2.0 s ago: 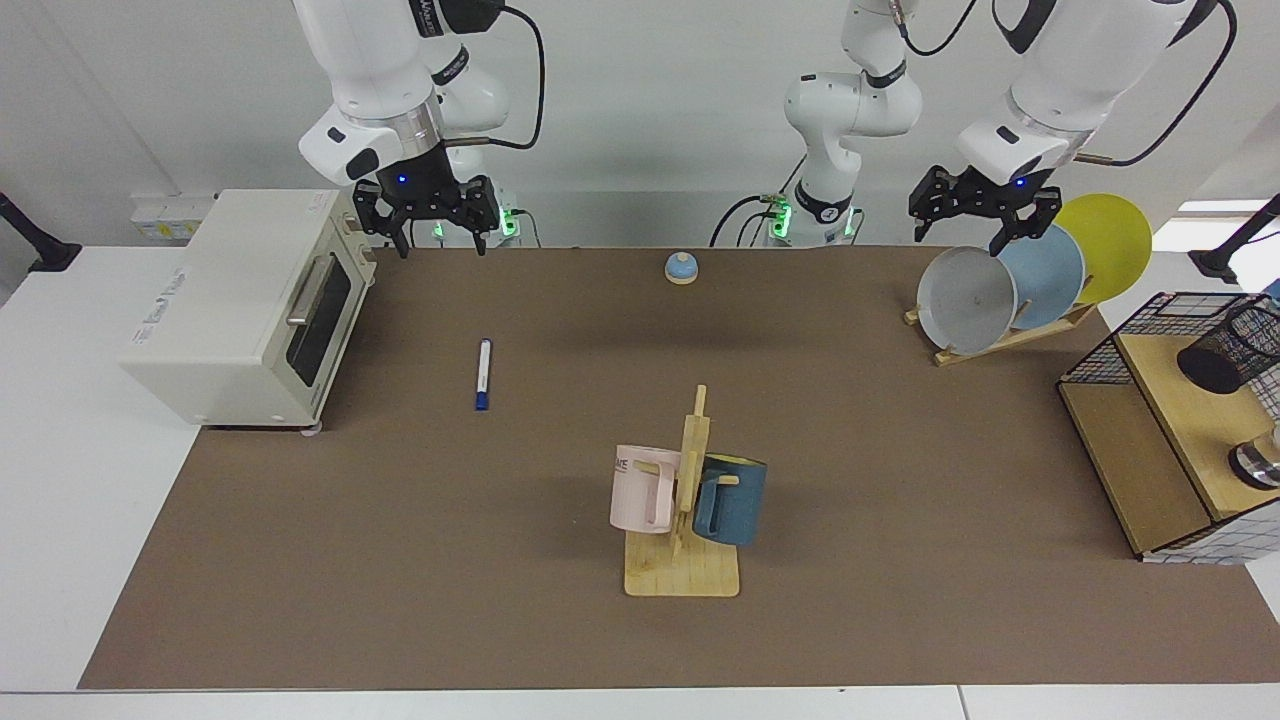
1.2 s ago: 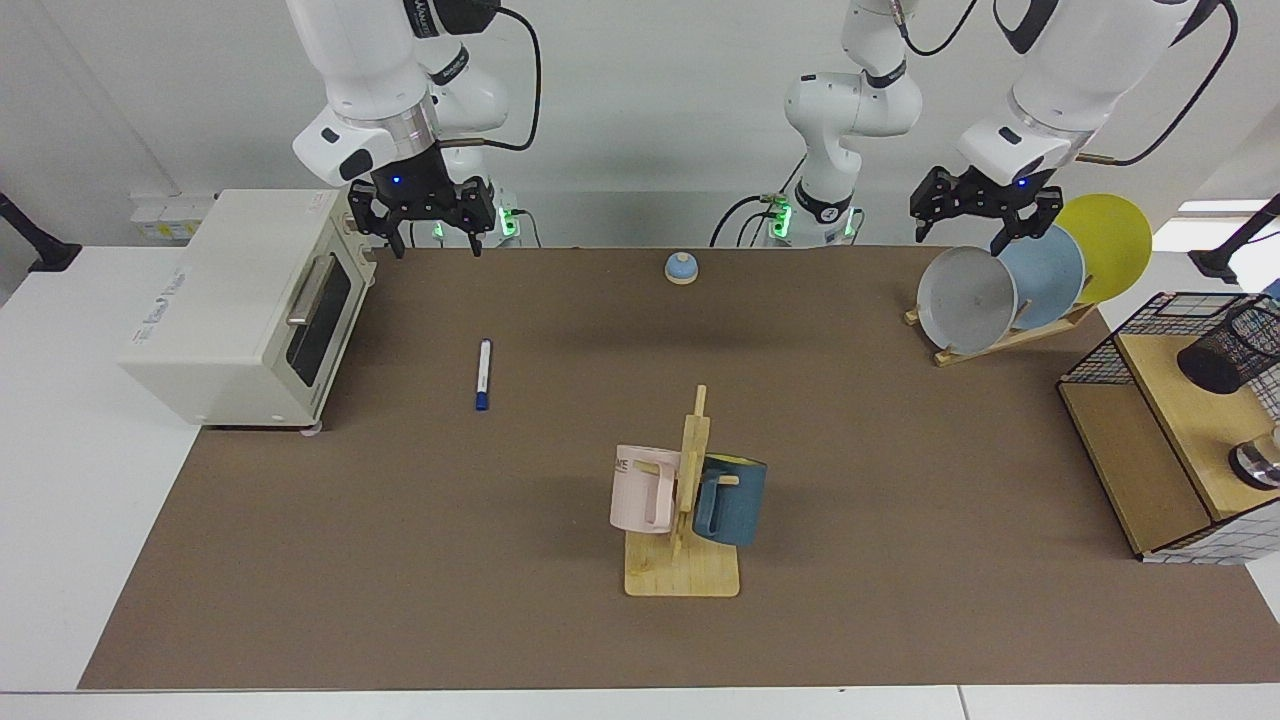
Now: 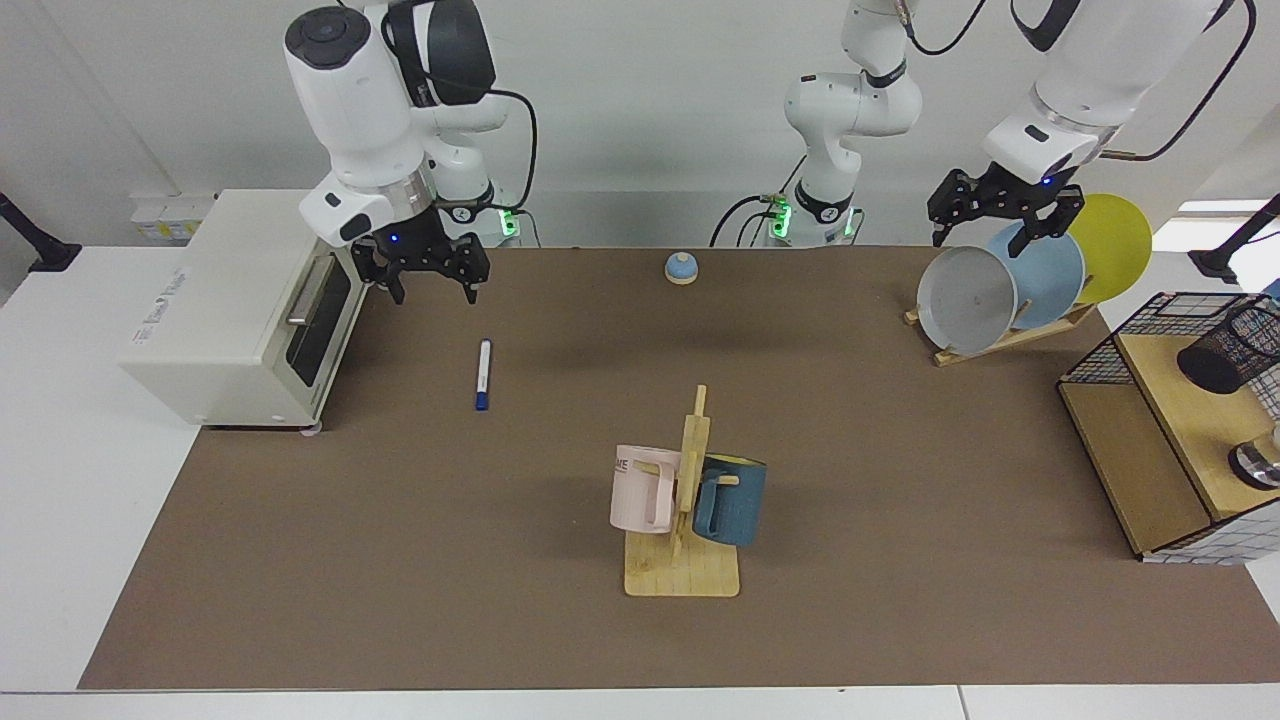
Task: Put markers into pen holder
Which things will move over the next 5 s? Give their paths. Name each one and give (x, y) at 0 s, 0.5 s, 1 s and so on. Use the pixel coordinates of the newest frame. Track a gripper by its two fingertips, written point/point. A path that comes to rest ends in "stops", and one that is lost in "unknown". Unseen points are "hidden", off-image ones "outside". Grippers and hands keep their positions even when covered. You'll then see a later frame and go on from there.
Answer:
white marker with blue cap: (482, 374) (482, 374) (482, 374) (482, 374) (482, 374) (482, 374) (482, 374) (482, 374) (478, 350) (481, 319) (514, 219)
robot's right gripper: (405, 302)/(472, 301) (434, 359)/(491, 359) (447, 385)/(501, 384) (455, 397)/(506, 396) (458, 399)/(506, 398) (469, 402)/(498, 401) (479, 403)/(489, 402) (478, 403)/(489, 402) (468, 355)/(479, 355) (450, 278)/(463, 278) (498, 246)/(509, 249)

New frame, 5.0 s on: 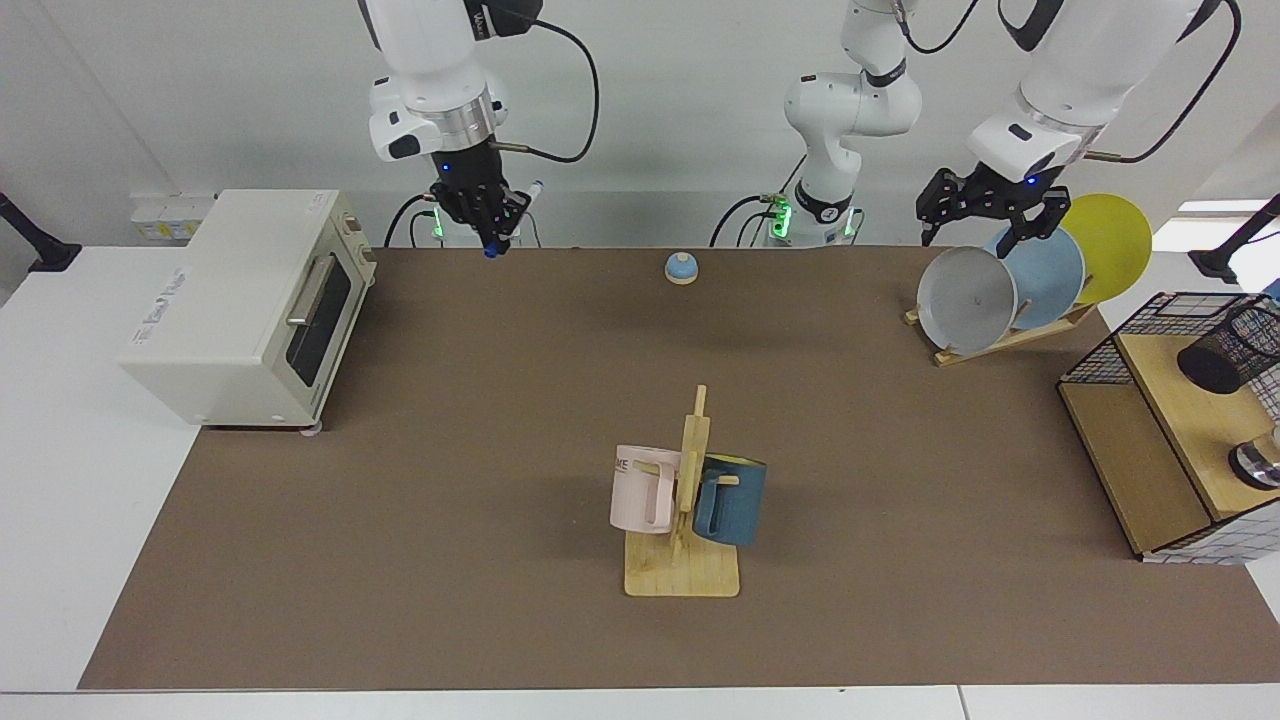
white marker with blue cap: (514, 218) (609, 215) (641, 229) (734, 268) (736, 272) (736, 273) (736, 276) (738, 276) (743, 278) (773, 290) (831, 306)
robot's left gripper: (927, 243)/(998, 255) (948, 243)/(1004, 268) (953, 237)/(1000, 276) (867, 231)/(899, 270) (750, 243)/(776, 279) (739, 256)/(759, 283) (738, 259)/(756, 283) (748, 270)/(755, 280) (757, 272)/(764, 281) (804, 286)/(813, 294) (894, 297)/(905, 304)
robot's right gripper: (499, 245)/(510, 248) (582, 239)/(589, 245) (647, 260)/(652, 267) (699, 283)/(702, 291) (700, 286)/(703, 294) (702, 288)/(706, 296) (702, 291)/(705, 299) (703, 292)/(706, 300) (688, 295)/(695, 311) (591, 285)/(632, 316) (501, 285)/(560, 297)

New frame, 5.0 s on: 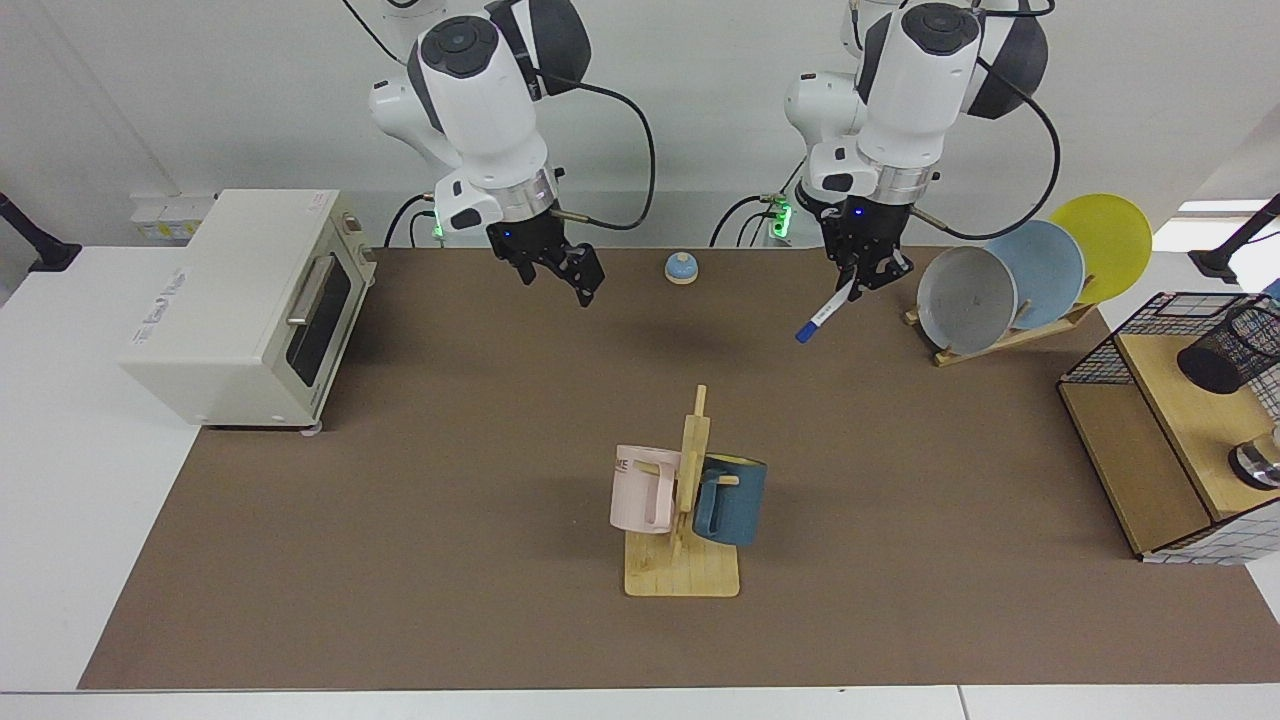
white marker with blue cap: (832, 306) (929, 316) (1110, 285) (1208, 254) hidden hidden hidden hidden (1273, 311) (1254, 326) (1244, 336)
robot's left gripper: (896, 297)/(907, 304) (1015, 285)/(1029, 290) (1152, 249)/(1167, 254) outside outside outside outside outside outside outside outside
robot's right gripper: (501, 285)/(560, 297) (458, 295)/(522, 299) (418, 286)/(486, 288) (404, 280)/(473, 282) (381, 280)/(450, 284) stops

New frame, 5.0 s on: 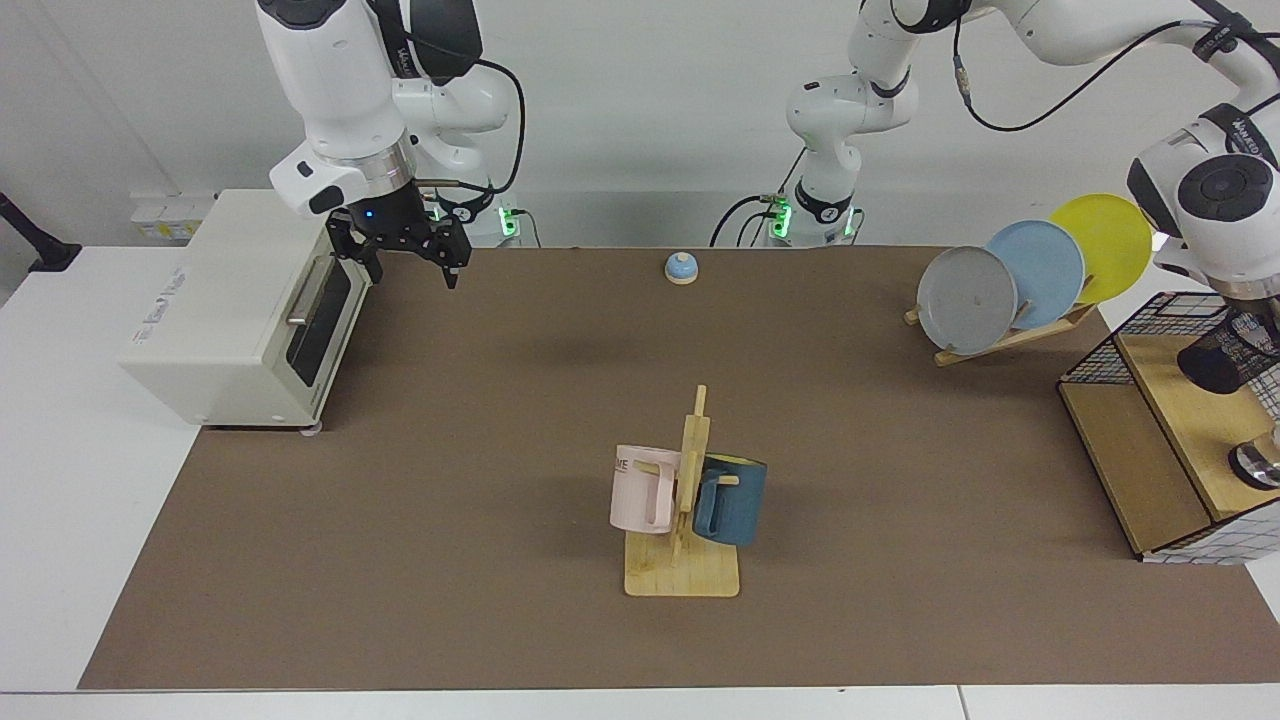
robot's left gripper: outside outside (1278, 323)/outside outside outside (1183, 264)/(1209, 281) (1040, 251)/(1112, 278) (939, 248)/(1011, 265) (946, 252)/(1019, 268) (955, 242)/(1028, 256) (953, 239)/(1026, 253)

